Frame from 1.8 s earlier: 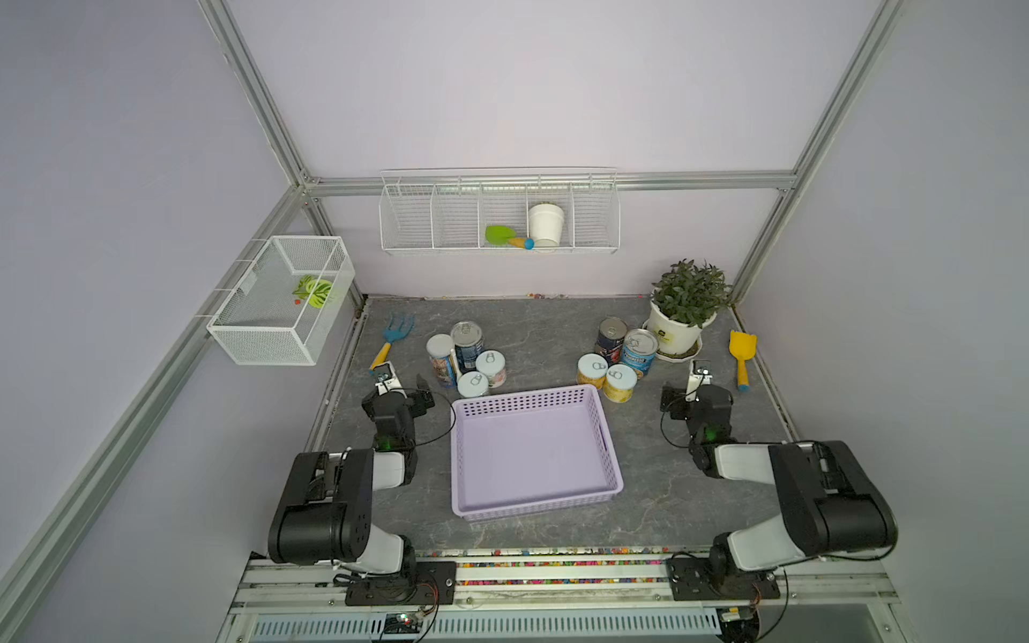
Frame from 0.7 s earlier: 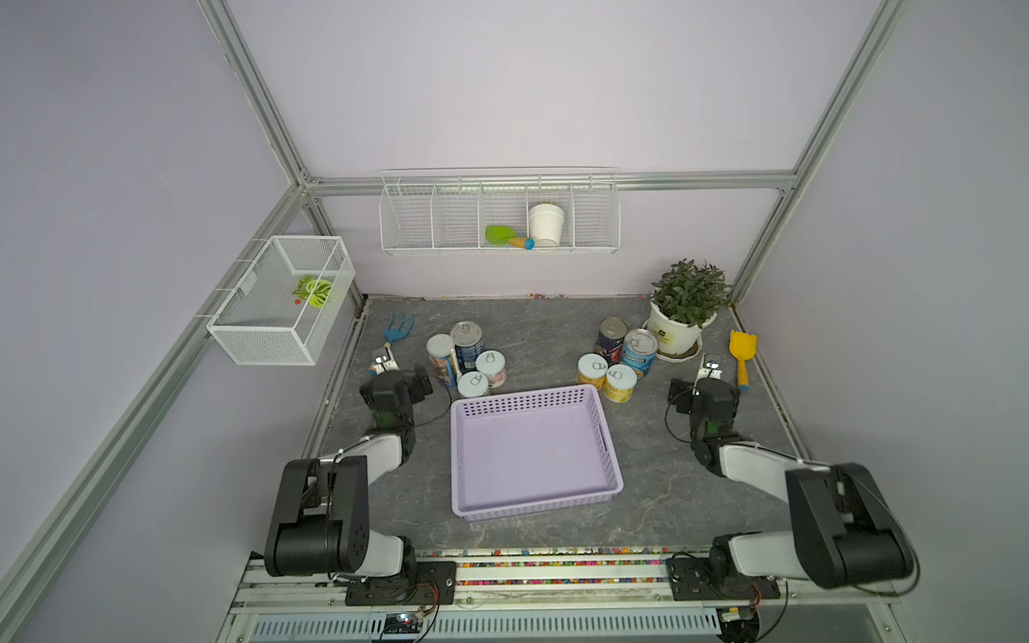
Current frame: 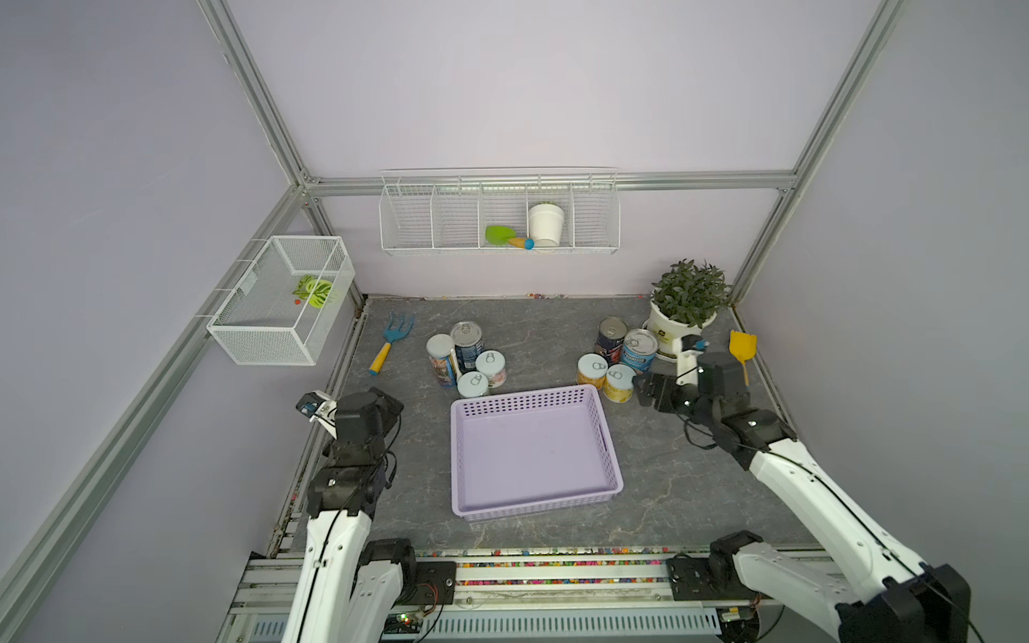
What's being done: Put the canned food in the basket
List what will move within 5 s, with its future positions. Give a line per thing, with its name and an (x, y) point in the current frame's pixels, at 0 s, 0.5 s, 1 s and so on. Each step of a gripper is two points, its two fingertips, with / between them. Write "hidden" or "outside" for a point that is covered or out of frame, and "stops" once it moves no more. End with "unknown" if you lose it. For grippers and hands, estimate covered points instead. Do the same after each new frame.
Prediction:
robot's left gripper: (348, 431)/(378, 392) (363, 431)/(393, 396) (361, 434)/(391, 398) (359, 435)/(390, 398) (359, 435)/(389, 398) (359, 435)/(389, 398) (358, 435)/(389, 398) (377, 408)/(406, 373) stops
robot's right gripper: (634, 379)/(666, 383) (602, 420)/(628, 418) (601, 427)/(610, 425) (606, 425)/(610, 425) (591, 418)/(596, 419) (611, 426)/(616, 426) (607, 424)/(635, 425) (630, 362)/(670, 370) (627, 342)/(665, 348) (622, 344)/(658, 350) (624, 341)/(657, 345)

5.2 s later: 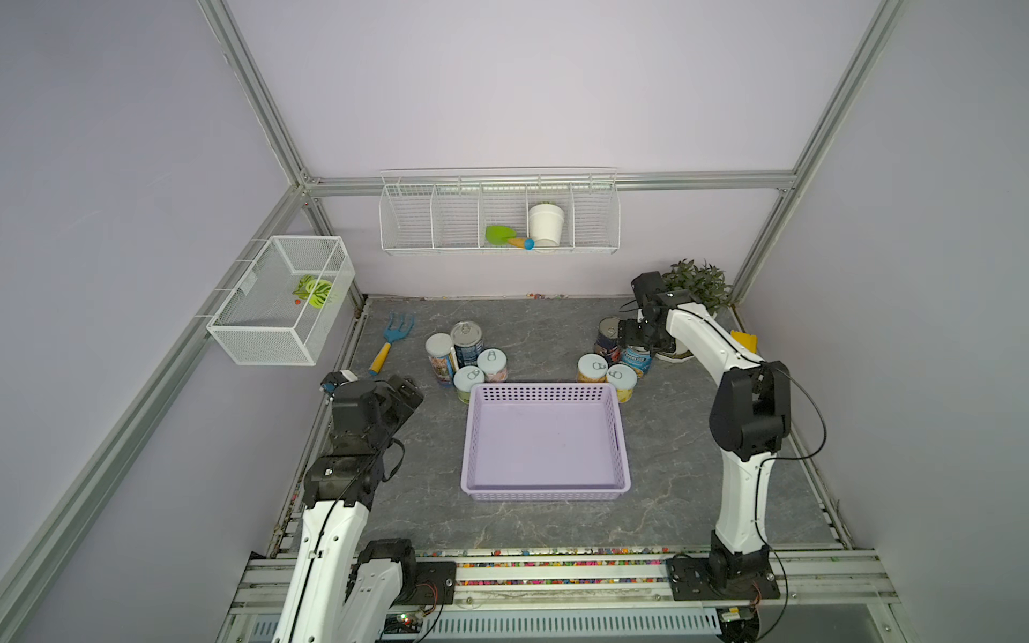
light blue soup can: (637, 354) (640, 363) (607, 378) (590, 399) (587, 407) stops
robot's left gripper: (384, 411)/(411, 379) (386, 411)/(413, 379) (386, 411)/(413, 379) (387, 412)/(414, 380) (387, 412)/(414, 380) (387, 412)/(414, 380) (390, 414)/(418, 382) (407, 376)/(436, 348) (427, 359)/(459, 336) (426, 364)/(458, 344) (427, 358)/(450, 345)
robot's right gripper: (624, 341)/(657, 344) (627, 349)/(662, 351) (604, 355)/(642, 351) (578, 387)/(614, 381) (573, 395)/(608, 388) (570, 399)/(604, 391) (570, 398)/(604, 390) (572, 383)/(611, 376) stops

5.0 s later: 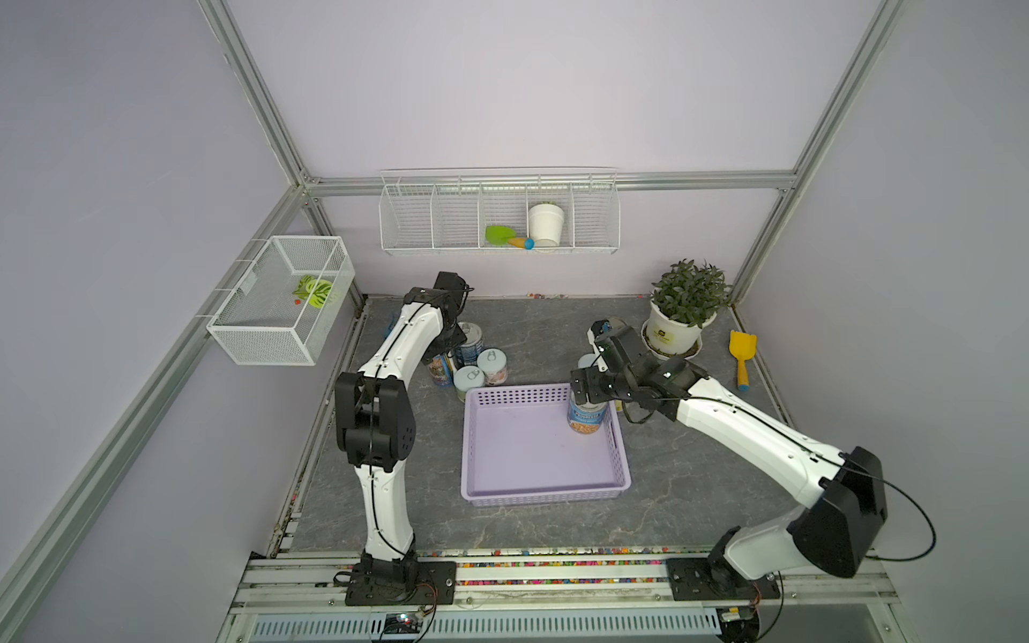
tall can with plastic lid: (439, 360) (440, 363) (440, 368) (457, 376) (475, 381) (480, 385) (487, 389) (492, 397) (493, 399) (490, 418) (487, 443)
robot's left gripper: (427, 359)/(451, 345) (426, 361)/(449, 349) (420, 359)/(446, 346) (441, 363)/(469, 352) (454, 382)/(482, 371) (462, 378)/(488, 368) (478, 383)/(498, 374) (483, 388)/(505, 380) (480, 390)/(503, 381) (471, 391)/(500, 380) (459, 389)/(488, 377)

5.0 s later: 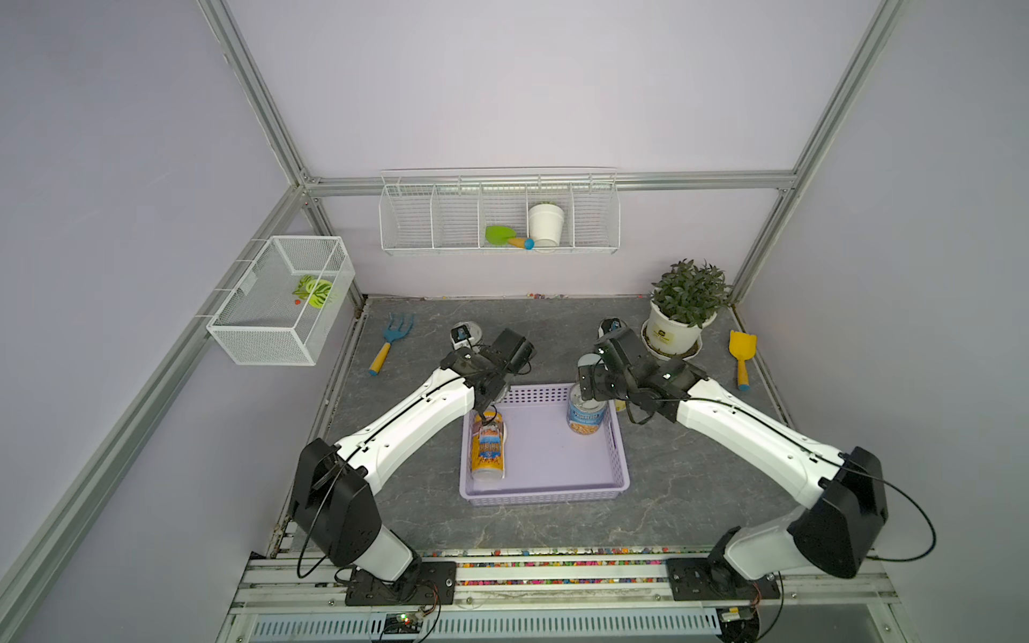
tall can with plastic lid: (487, 447) (488, 448) (487, 448) (488, 448) (492, 446) (496, 444) (497, 444) (502, 446) (515, 452) (503, 439) (490, 409)
robot's left gripper: (462, 388)/(487, 378) (451, 397)/(493, 378) (393, 420)/(432, 390) (384, 421)/(423, 388) (382, 420)/(420, 387) (382, 420)/(421, 386) (383, 420)/(421, 386) (383, 420)/(421, 386) (392, 416)/(431, 385) (391, 416)/(430, 385) (383, 418)/(421, 385)
robot's right gripper: (582, 375)/(623, 371) (569, 387)/(610, 379) (489, 455)/(529, 435) (466, 470)/(505, 452) (475, 471)/(513, 456) (505, 474)/(540, 457) (498, 469)/(526, 449) (502, 469)/(527, 453) (515, 462)/(542, 444) (495, 446)/(521, 429) (482, 412)/(509, 398)

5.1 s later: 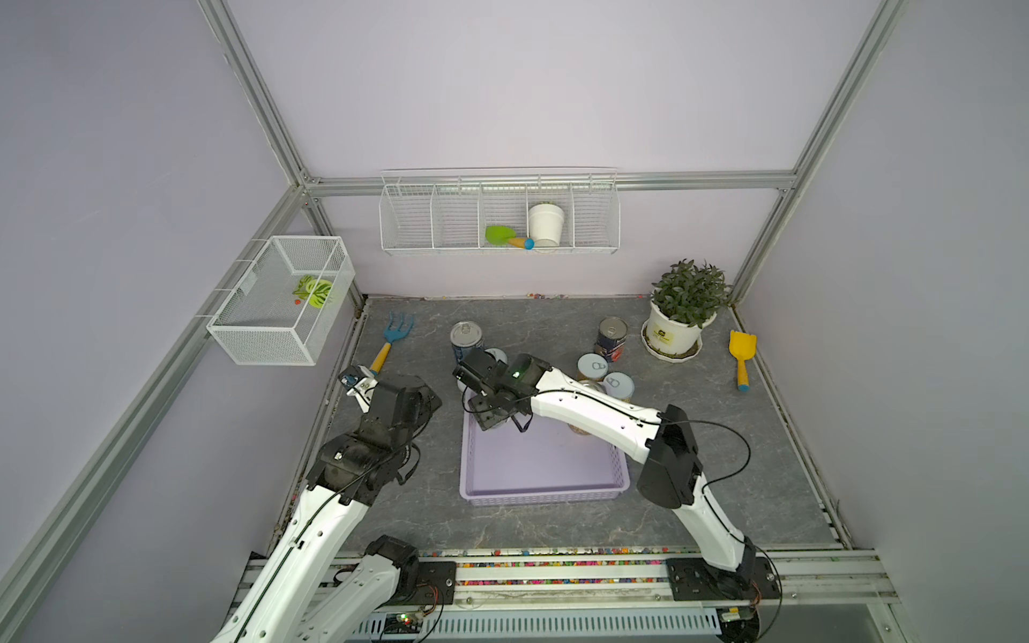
robot's left gripper: (383, 418)/(421, 385) (382, 418)/(421, 385) (382, 418)/(421, 385) (385, 418)/(424, 386) (393, 418)/(432, 387) (401, 415)/(440, 387) stops
robot's right gripper: (481, 410)/(507, 397) (471, 401)/(497, 388) (461, 403)/(494, 386) (478, 378)/(517, 358) (585, 329)/(626, 328) (583, 313)/(621, 313) (593, 322)/(629, 323) (595, 326)/(628, 328) (597, 329)/(624, 330) (599, 331)/(627, 332) (599, 321)/(631, 322)

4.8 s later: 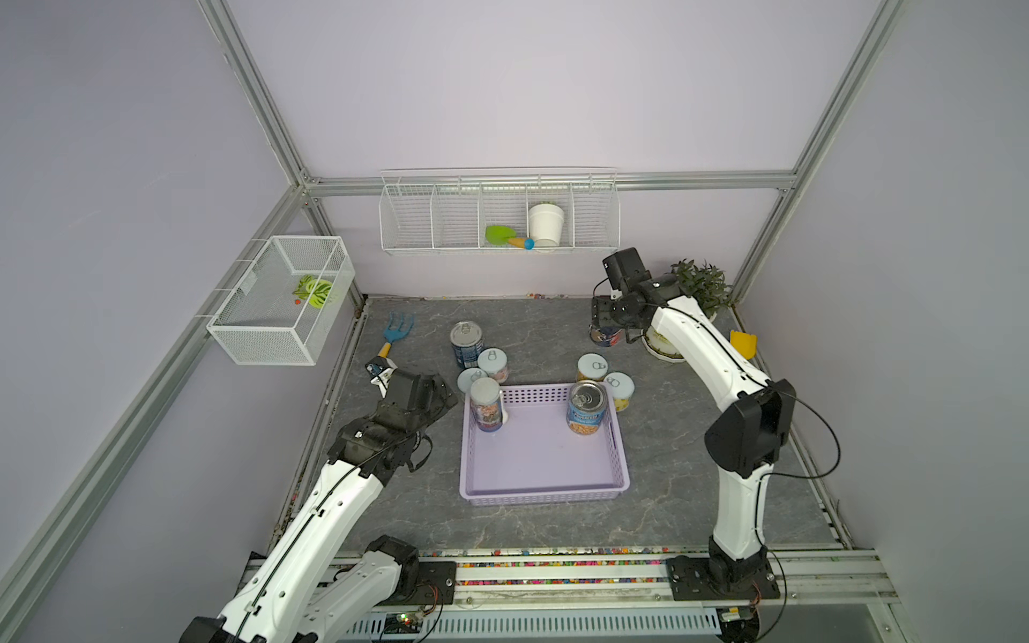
dark can with red label: (606, 326) (600, 365) (595, 412) (592, 449) (592, 444) (593, 439) stops
robot's left gripper: (403, 413)/(442, 385) (405, 413)/(444, 385) (403, 412)/(441, 384) (403, 412)/(441, 384) (405, 410)/(443, 382) (424, 358)/(461, 331) (445, 331)/(482, 314) (438, 338)/(474, 323) (445, 338)/(480, 325) stops
robot's right gripper: (598, 314)/(629, 315) (595, 367)/(630, 360) (597, 442)/(629, 430) (582, 443)/(612, 431) (578, 435)/(608, 424) (579, 428)/(613, 417) (578, 416)/(618, 405) (575, 422)/(613, 410) stops

